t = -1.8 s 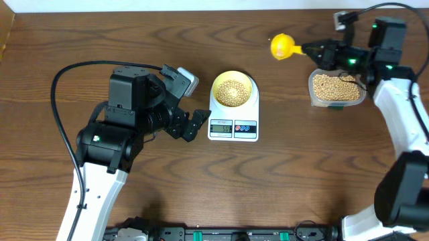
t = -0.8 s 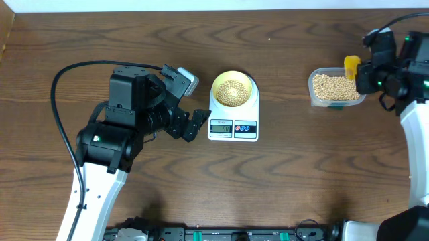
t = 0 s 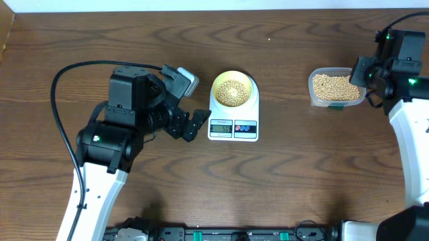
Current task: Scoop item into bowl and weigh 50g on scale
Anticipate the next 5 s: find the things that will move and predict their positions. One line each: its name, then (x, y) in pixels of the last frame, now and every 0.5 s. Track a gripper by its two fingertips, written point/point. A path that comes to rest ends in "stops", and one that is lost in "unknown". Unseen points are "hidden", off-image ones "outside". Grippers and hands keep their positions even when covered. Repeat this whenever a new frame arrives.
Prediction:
yellow measuring scoop: hidden (351, 85) (349, 87) (351, 89) (352, 91) (351, 91) (354, 91) (356, 92) stops
robot's right gripper: (364, 69)/(364, 69) (354, 75)/(354, 75) (349, 75)/(353, 78) (346, 72)/(356, 79) (344, 72)/(361, 79) (348, 76)/(371, 81) (342, 85)/(379, 83) (347, 86)/(384, 84) (321, 74)/(353, 72) (321, 68)/(352, 71) (321, 64)/(352, 69)

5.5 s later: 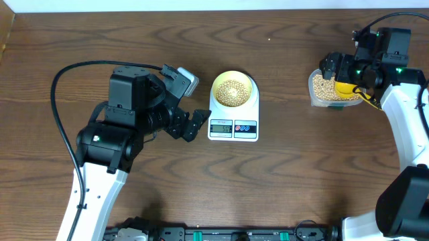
robot's left gripper: (181, 91)/(209, 113) (181, 91)/(209, 113) (181, 91)/(209, 113) (181, 91)/(209, 113) (181, 91)/(209, 113) (181, 91)/(209, 113) (181, 91)/(209, 113) (180, 91)/(209, 113) (181, 91)/(209, 113) (179, 99)/(207, 121) (181, 109)/(208, 131)

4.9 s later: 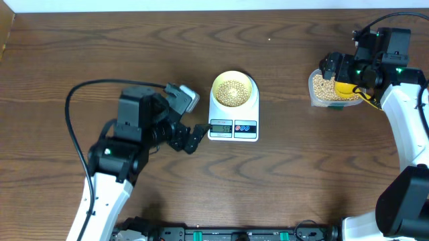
robot's left gripper: (182, 105)/(209, 127) (175, 114)/(204, 139) (157, 120)/(191, 136) (144, 126)/(178, 133) (125, 125)/(160, 128) (127, 136)/(160, 132) (128, 138)/(159, 133) (126, 138)/(157, 133) (127, 138)/(159, 133) (128, 137)/(161, 134) (131, 136)/(165, 136)

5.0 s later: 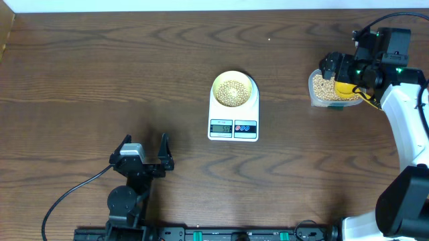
robot's right gripper: (321, 64)/(352, 70) (321, 64)/(352, 70) (321, 64)/(352, 70) (321, 64)/(352, 70) (323, 66)/(354, 72) (332, 63)/(369, 66) (329, 95)/(367, 93) (326, 116)/(365, 112) (320, 130)/(359, 126) (319, 135)/(358, 132) (321, 135)/(360, 132)

